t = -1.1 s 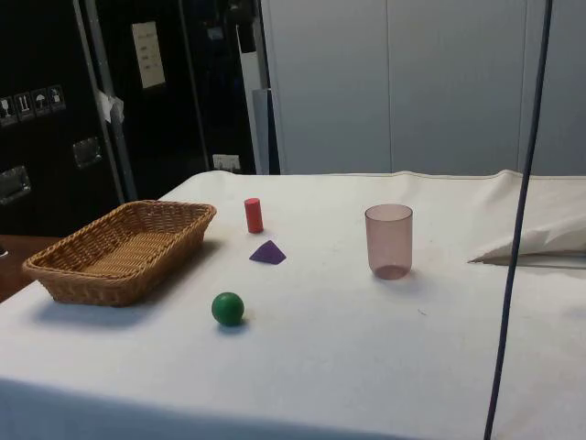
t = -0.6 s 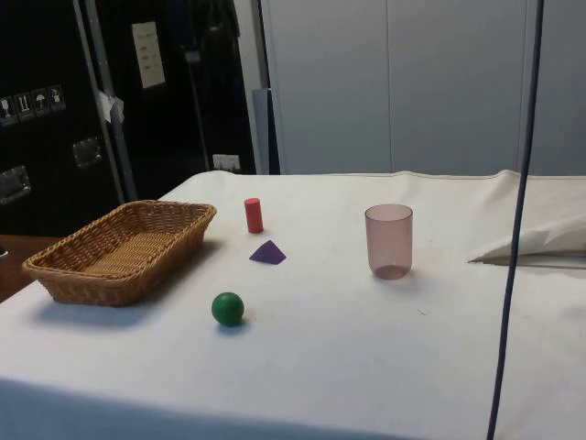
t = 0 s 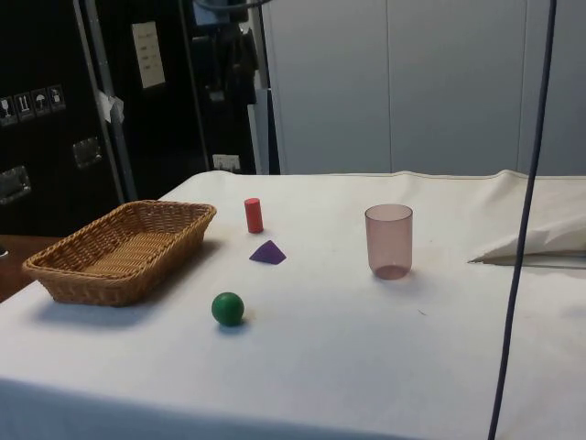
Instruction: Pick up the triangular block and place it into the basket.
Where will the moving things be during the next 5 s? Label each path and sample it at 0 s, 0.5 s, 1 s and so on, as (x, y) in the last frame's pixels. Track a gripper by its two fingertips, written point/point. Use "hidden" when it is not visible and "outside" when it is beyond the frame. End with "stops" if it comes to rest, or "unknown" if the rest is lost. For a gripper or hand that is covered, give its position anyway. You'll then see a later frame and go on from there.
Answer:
purple triangular block: (268, 253) (268, 253) (268, 253) (268, 253) (268, 253) (268, 253) (268, 253) (268, 248) (253, 218) (220, 199) (193, 195)
black robot gripper: (217, 100)/(249, 103) (231, 138)/(258, 131) (245, 177)/(266, 159) (251, 206)/(275, 184) (255, 231)/(280, 206) (253, 249)/(278, 223) (255, 260)/(274, 240) (256, 256)/(266, 245) (240, 226)/(251, 215) (208, 207)/(219, 196) (180, 202)/(191, 192)

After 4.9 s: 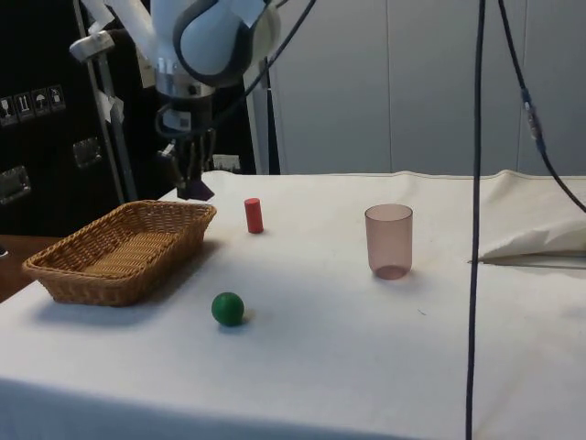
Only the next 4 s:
purple triangular block: (197, 191) (179, 212) (152, 236) (154, 239) stops
black robot gripper: (183, 198)/(194, 188) (167, 218)/(178, 208) (140, 241)/(152, 231) (131, 248)/(157, 229) (122, 245)/(157, 221) (119, 220)/(155, 197) (132, 203)/(168, 182) (155, 191)/(190, 173) (169, 184)/(204, 167)

